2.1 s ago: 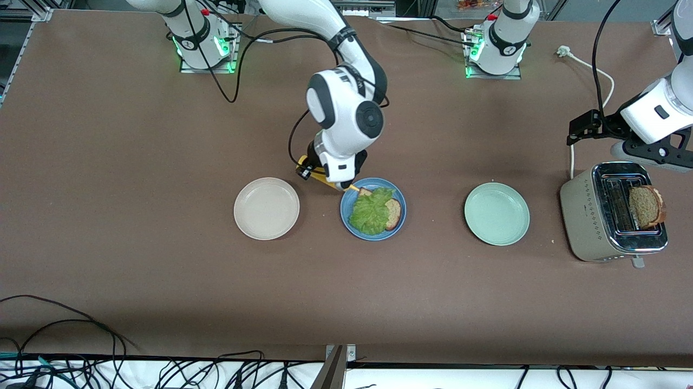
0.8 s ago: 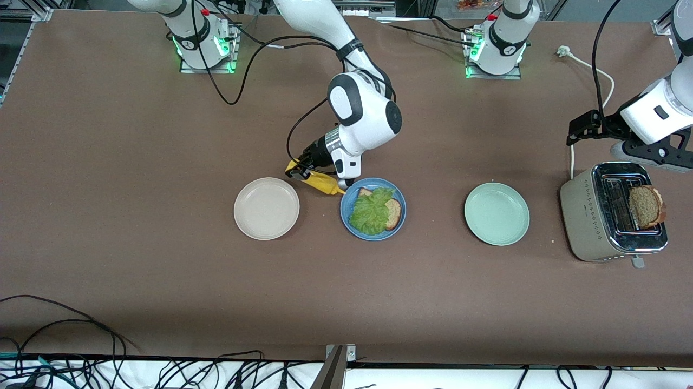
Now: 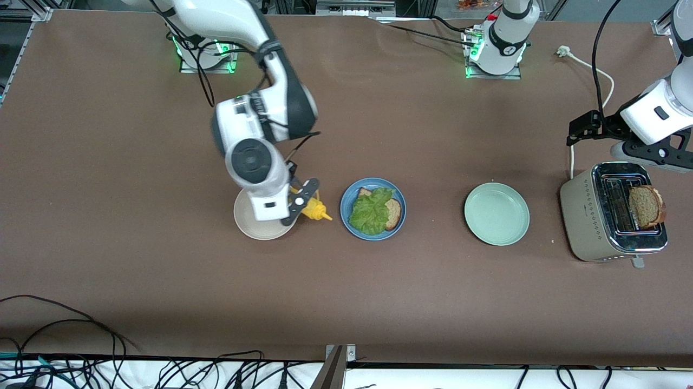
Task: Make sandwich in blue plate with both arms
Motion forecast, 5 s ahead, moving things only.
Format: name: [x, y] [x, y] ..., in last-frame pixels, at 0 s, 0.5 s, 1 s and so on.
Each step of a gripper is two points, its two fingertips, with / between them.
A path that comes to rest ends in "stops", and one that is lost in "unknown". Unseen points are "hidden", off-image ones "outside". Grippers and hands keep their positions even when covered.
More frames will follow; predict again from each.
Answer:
yellow mustard bottle: [307, 206] [242, 214] [203, 209] [172, 201] [181, 203] [194, 206] [200, 209] stops
robot's right gripper: [274, 196]/[282, 185] [227, 208]/[233, 196] [206, 209]/[207, 195] [189, 211]/[187, 197] [199, 215]/[197, 203] [212, 219]/[210, 208] [216, 222]/[215, 211] [216, 225]/[215, 209] [190, 230]/[189, 203] [143, 221]/[142, 191] [100, 208]/[113, 182]

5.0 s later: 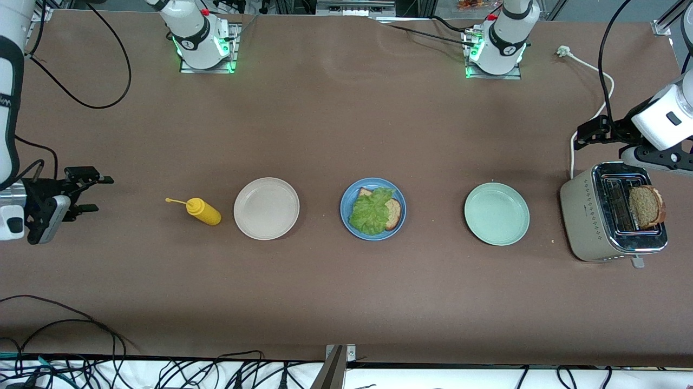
robot's left gripper: [577, 146]/[618, 154] [576, 146]/[617, 154] [576, 146]/[617, 155] [576, 147]/[617, 155] [584, 152]/[624, 158] [625, 186]/[664, 189] [647, 214]/[686, 217] [637, 212]/[672, 214] [637, 203]/[649, 204] [647, 203]/[652, 203] [669, 187]/[673, 187]
robot's right gripper: [98, 207]/[112, 181] [84, 187]/[113, 171] [86, 164]/[123, 152] [61, 151]/[103, 140] [48, 152]/[90, 147] [41, 143]/[85, 139] [41, 143]/[84, 139] [35, 141]/[79, 139] stops

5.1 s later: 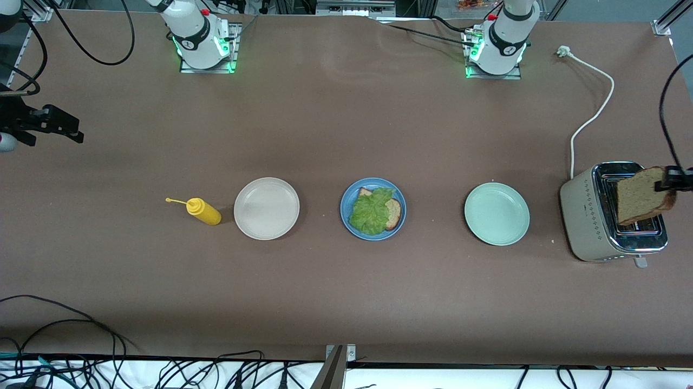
toasted bread slice: [644, 196] [522, 193] [419, 173] [399, 186] [385, 200] [371, 206] [365, 199] stops
robot's left gripper: [658, 187]/[663, 187] [540, 184]/[543, 186] [426, 170]/[428, 172] [371, 189]/[372, 191] [380, 203]/[382, 204] [389, 209]/[391, 210] [390, 206]/[399, 216] [429, 212]/[445, 229] [482, 207]/[510, 226] [525, 173]/[561, 193] [559, 130]/[602, 145]

